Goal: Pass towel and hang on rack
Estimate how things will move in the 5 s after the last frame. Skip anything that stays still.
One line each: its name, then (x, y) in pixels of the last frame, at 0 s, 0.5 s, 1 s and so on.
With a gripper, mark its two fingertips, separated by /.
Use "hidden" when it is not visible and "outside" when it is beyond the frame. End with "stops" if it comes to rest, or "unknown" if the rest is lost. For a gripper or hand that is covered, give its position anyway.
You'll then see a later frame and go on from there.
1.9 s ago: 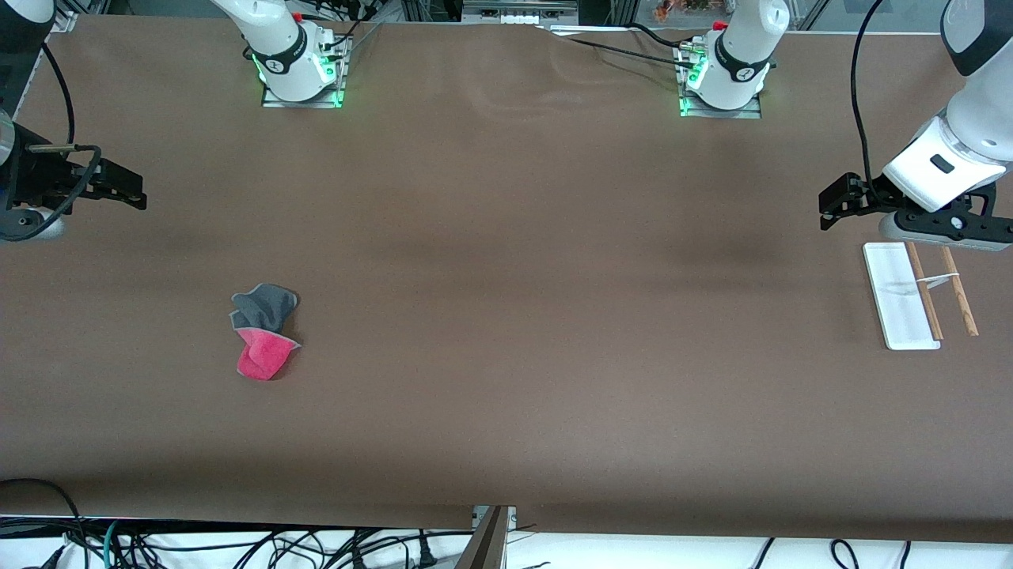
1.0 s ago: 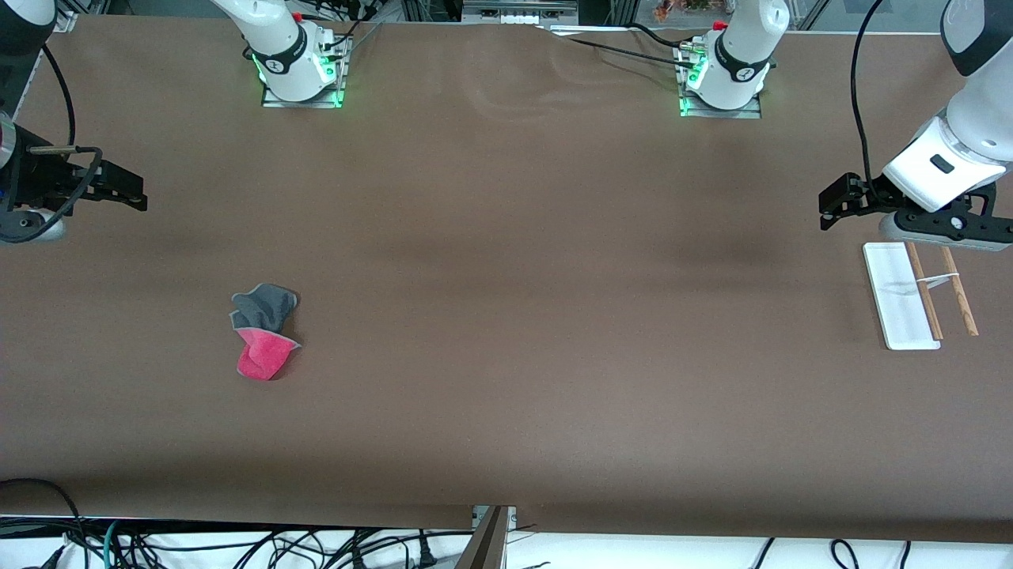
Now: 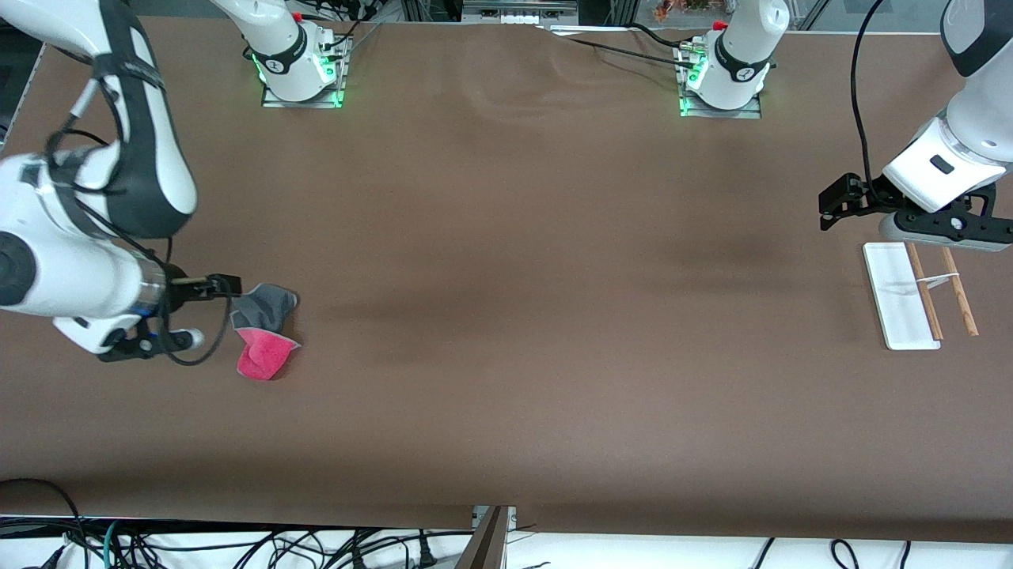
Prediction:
pink and grey towel: (264, 330) (264, 330) (264, 330) (264, 330) (264, 330) (266, 332) (300, 335) (344, 338) (422, 313) (500, 289) (552, 273)
robot's left gripper: (825, 222)/(891, 229) (825, 222)/(891, 229) (825, 222)/(891, 229) (825, 222)/(891, 229) (825, 222)/(891, 229) (825, 222)/(891, 229) (825, 222)/(892, 229) (826, 222)/(893, 229) (810, 224)/(872, 231) (737, 236)/(777, 241) (664, 248)/(686, 255)
robot's right gripper: (182, 299)/(235, 291) (228, 323)/(276, 314) (236, 334)/(280, 320) (238, 338)/(280, 324) (249, 335)/(271, 327) (260, 331)/(265, 329) (261, 341)/(262, 341) (325, 317)/(326, 317) (430, 283)/(431, 282) (507, 253)/(508, 253) (548, 233)/(549, 233)

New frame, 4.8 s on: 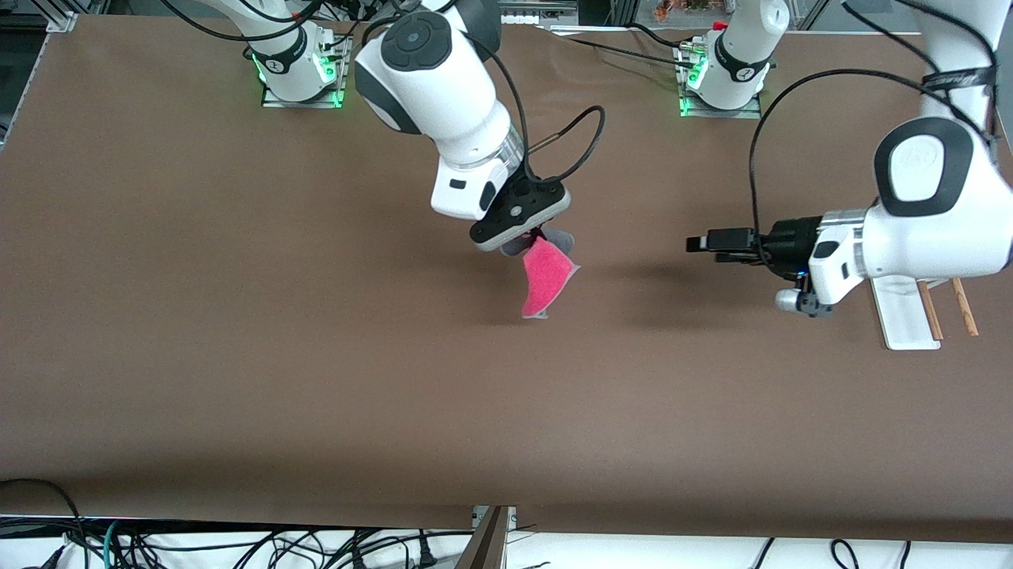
pink and grey towel: (548, 273) (558, 271) (569, 269) (573, 270) (572, 271) (573, 276) (578, 289) (597, 299) (709, 293) (816, 280) (902, 262)
robot's left gripper: (688, 243)/(717, 249) (643, 256)/(657, 261) (603, 251)/(613, 258) (589, 253)/(592, 255) (588, 256)/(589, 257) (588, 257)/(588, 257) (589, 257)/(589, 257) (617, 263)/(618, 263) (734, 258)/(735, 259) (875, 233)/(875, 234) (984, 205)/(984, 206)
robot's right gripper: (538, 239)/(539, 239) (559, 229)/(561, 229) (568, 230)/(569, 230) (568, 237)/(569, 236) (568, 237)/(569, 236) (568, 237)/(569, 236) (548, 248)/(579, 231) (474, 280)/(529, 258) (334, 304)/(390, 285) (156, 296)/(224, 290) (65, 247)/(136, 250)

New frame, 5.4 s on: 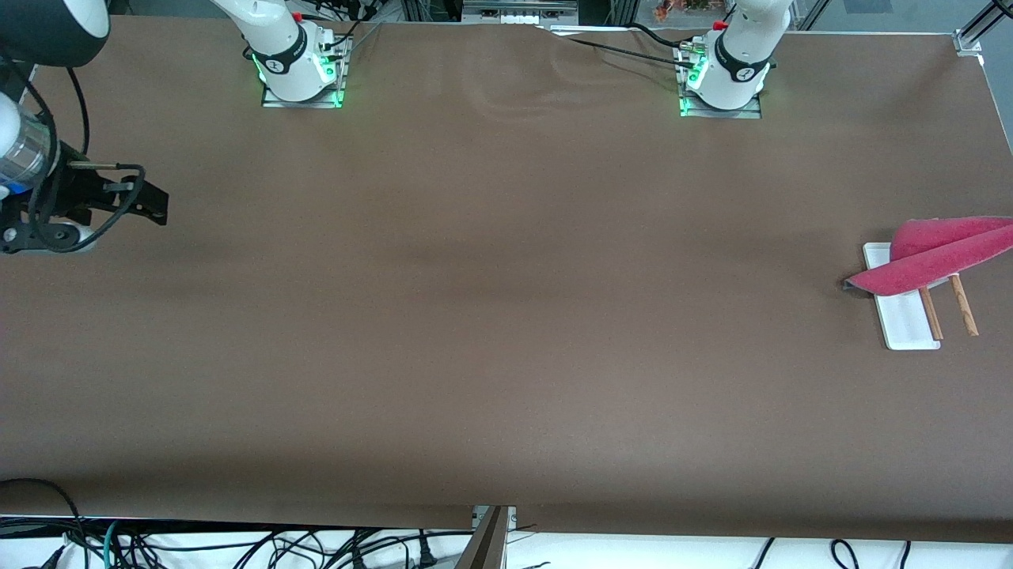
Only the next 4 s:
robot's left gripper: outside outside outside outside outside (980, 246)/outside (891, 256)/(949, 281) (834, 222)/(898, 231) (836, 224)/(901, 227)
robot's right gripper: (92, 219)/(161, 219) (65, 211)/(132, 212) (55, 208)/(122, 210) (60, 202)/(128, 202) stops

